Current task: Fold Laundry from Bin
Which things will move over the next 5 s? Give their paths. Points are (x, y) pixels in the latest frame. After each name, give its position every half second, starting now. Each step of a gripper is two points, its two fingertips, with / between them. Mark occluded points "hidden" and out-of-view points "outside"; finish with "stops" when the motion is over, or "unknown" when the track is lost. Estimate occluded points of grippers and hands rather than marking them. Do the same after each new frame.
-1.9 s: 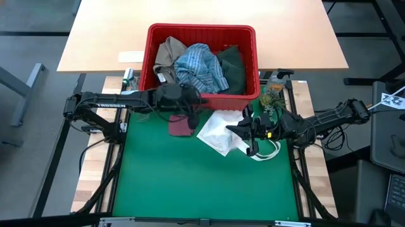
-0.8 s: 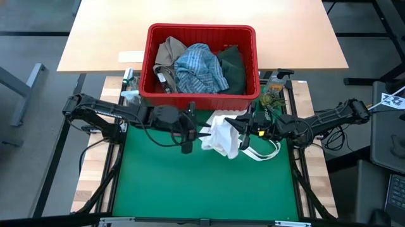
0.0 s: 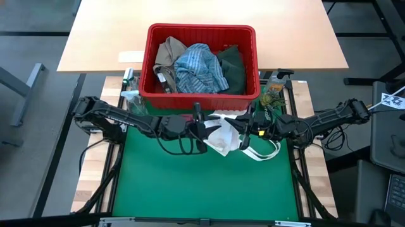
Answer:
white underwear: (221, 133) (223, 134) (222, 135) (221, 135) (221, 137) (220, 138) (219, 138) (219, 138) (218, 139) (218, 139) (215, 140)
robot's left gripper: (220, 119)/(221, 126) (222, 121)/(223, 127) (222, 125)/(222, 125) (221, 129)/(221, 129) (221, 129)/(221, 129) (221, 129)/(221, 129) (221, 128)/(221, 128) (221, 128)/(221, 128) (221, 128)/(221, 128) (221, 128)/(221, 128) (217, 126)/(217, 126)
robot's right gripper: (225, 118)/(225, 117) (225, 118)/(225, 118) (224, 120)/(224, 119) (224, 120)/(224, 120) (224, 126)/(226, 119) (229, 128)/(231, 121) (238, 142)/(237, 135) (241, 149)/(240, 143) (239, 151)/(238, 146) (236, 149)/(235, 143) (234, 151)/(234, 151)

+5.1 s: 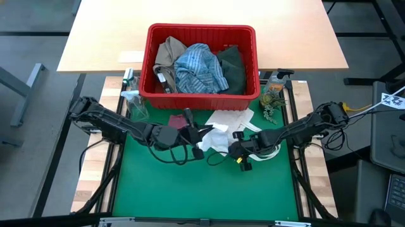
white underwear: (215, 141) (211, 168) (214, 191) (220, 190) (222, 184) (223, 181) (224, 179) stops
robot's left gripper: (215, 127)/(215, 127) (203, 153)/(203, 153) (196, 176)/(196, 176) (207, 172)/(207, 172) (209, 158)/(209, 158) (210, 151)/(210, 151) (208, 153)/(208, 153) (208, 142)/(210, 146) (208, 148)/(211, 153) (200, 147)/(203, 151) (205, 153)/(208, 157)
robot's right gripper: (232, 155)/(232, 155) (230, 178)/(230, 178) (248, 206)/(248, 206) (251, 202)/(251, 202) (258, 189)/(257, 189) (259, 187)/(259, 187) (259, 179)/(259, 179) (262, 182)/(262, 182) stops

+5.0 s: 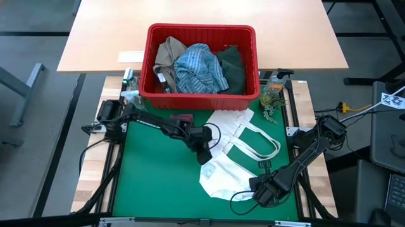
robot's left gripper: (205, 153)/(208, 157) (206, 138)/(210, 142) (208, 140)/(211, 144) (211, 142)/(215, 146) (216, 146)/(217, 147) (220, 139)/(220, 139) (220, 137)/(221, 138) (219, 134)/(221, 139) (227, 143)/(227, 148) (217, 183)/(214, 189) (210, 188)/(207, 193)

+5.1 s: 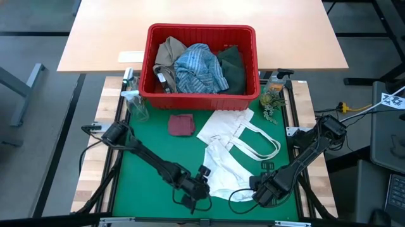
white underwear: (224, 175) (223, 175) (221, 180) (225, 179) (228, 179) (229, 178) stops
robot's left gripper: (209, 188)/(206, 193) (206, 190)/(205, 192) (203, 200)/(203, 201) (217, 189)/(217, 189) (227, 178)/(227, 178) (229, 173)/(229, 174) (230, 171)/(229, 176) (230, 171)/(229, 176) (230, 171)/(229, 177) (225, 170)/(224, 174) (223, 171)/(222, 175)
robot's right gripper: (263, 188)/(263, 182) (263, 188)/(263, 182) (265, 192)/(264, 186) (262, 197)/(261, 191) (262, 198)/(260, 191) (262, 198)/(260, 192) (258, 201)/(256, 195) (256, 202)/(253, 197) (256, 200)/(253, 195) (257, 201)/(257, 200) (260, 201)/(259, 201)

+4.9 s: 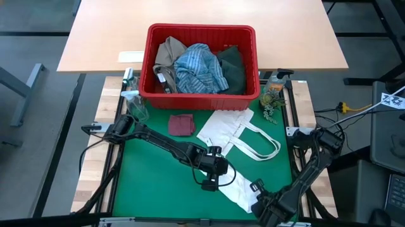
white underwear: (231, 180) (226, 178) (216, 173) (215, 171) (214, 170) stops
robot's left gripper: (223, 171)/(222, 175) (221, 173)/(221, 177) (207, 176)/(207, 180) (201, 180)/(200, 184) (195, 189)/(194, 193) (192, 194)/(192, 198) (197, 187)/(197, 191) (189, 174)/(189, 178) (168, 159)/(169, 162) (166, 158)/(167, 161) (172, 157)/(173, 159)
robot's right gripper: (261, 200)/(260, 200) (241, 191)/(241, 191) (228, 175)/(228, 175) (226, 170)/(226, 170) (224, 168)/(224, 168) (221, 163)/(221, 159) (230, 170)/(229, 165) (239, 164)/(238, 158) (248, 157)/(248, 151) (245, 161)/(245, 155) (245, 163)/(244, 157)

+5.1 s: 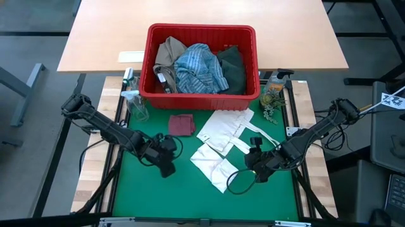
robot's left gripper: (175, 156)/(176, 159) (189, 147)/(190, 149) (193, 144)/(197, 149) (198, 150)/(202, 155) (199, 156)/(200, 157) (200, 158)/(201, 158) (204, 159)/(204, 159) (210, 160)/(210, 160) (212, 163)/(212, 163) stops
robot's right gripper: (245, 163)/(244, 157) (244, 163)/(244, 157) (242, 166)/(242, 160) (242, 169)/(242, 163) (242, 172)/(240, 166) (233, 181)/(232, 175) (220, 177)/(220, 172) (219, 180)/(218, 175) (228, 178)/(227, 173) (236, 183)/(235, 177) (234, 181)/(234, 176)

